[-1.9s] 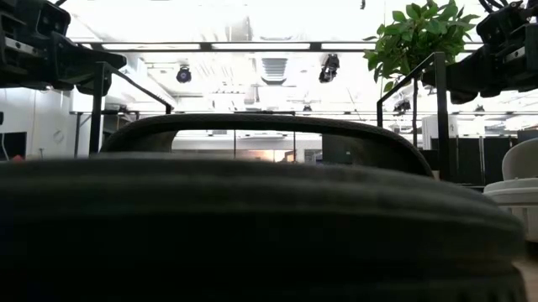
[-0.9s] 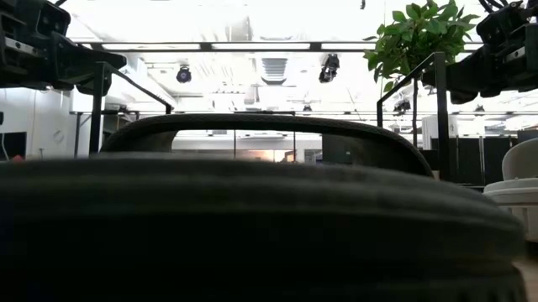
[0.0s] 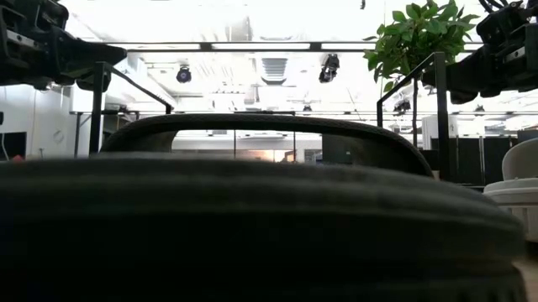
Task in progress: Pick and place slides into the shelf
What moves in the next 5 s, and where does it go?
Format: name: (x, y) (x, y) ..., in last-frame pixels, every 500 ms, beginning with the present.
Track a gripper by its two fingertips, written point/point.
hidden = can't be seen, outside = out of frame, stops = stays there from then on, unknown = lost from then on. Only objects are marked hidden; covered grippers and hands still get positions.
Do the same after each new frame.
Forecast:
robot's left gripper: (120, 58)/(120, 58) (120, 56)/(120, 56) (120, 60)/(120, 60) (128, 59)/(128, 59) (128, 15)/(128, 15) outside outside outside outside outside outside
robot's right gripper: (422, 79)/(422, 79) (422, 79)/(422, 79) (421, 74)/(421, 74) (423, 55)/(423, 55) (428, 21)/(428, 21) outside outside outside outside outside outside

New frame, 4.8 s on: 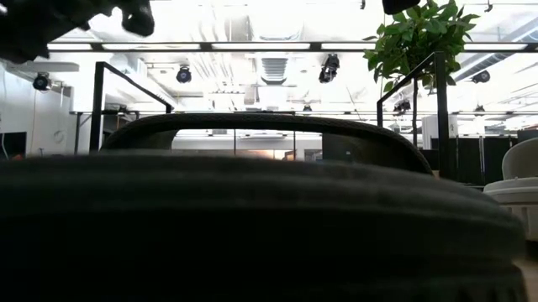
robot's left gripper: outside outside outside outside (249, 8)/outside (247, 77)/(223, 17) (232, 127)/(205, 64) (226, 147)/(193, 73) (233, 148)/(205, 72) (250, 154)/(240, 107) (243, 126)/(243, 123)

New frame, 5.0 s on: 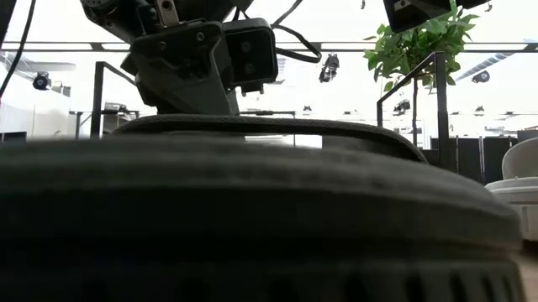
black slide sandal: (258, 212) (247, 215) (257, 118) (288, 64) (300, 49) (288, 59) (283, 54) (290, 13) (289, 5) (283, 5) (284, 6)
robot's left gripper: (243, 126)/(243, 123) (235, 104)/(235, 104) (246, 60)/(246, 59) (269, 7)/(269, 7) (256, 12)/(256, 12) (248, 32)/(248, 32) (247, 11)/(247, 11) outside outside outside outside

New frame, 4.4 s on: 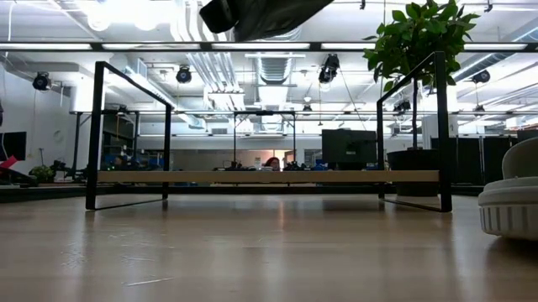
black slide sandal: (283, 5) (284, 6) (284, 6) (285, 7) (287, 7) (290, 9) (298, 6) (319, 12) (335, 36) (338, 67) (368, 101)
robot's right gripper: outside outside outside outside outside outside outside outside (348, 19)/(349, 16) (346, 61)/(346, 57) (378, 86)/(377, 82)

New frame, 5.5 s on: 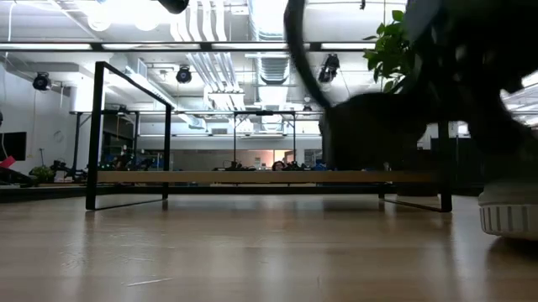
black slide sandal: (377, 133) (393, 136) (402, 140) (403, 145) stops
white slide sandal: (518, 191) (515, 193) (516, 193) (528, 191) stops
wooden shelf with black frame: (271, 151) (285, 151) (292, 151) stops
robot's right gripper: (386, 130)/(385, 125) (405, 132)/(404, 128) (414, 143)/(411, 133) (425, 159)/(416, 135) (429, 138)/(417, 118) (441, 138)/(427, 122) (388, 61)/(387, 52) outside outside outside outside

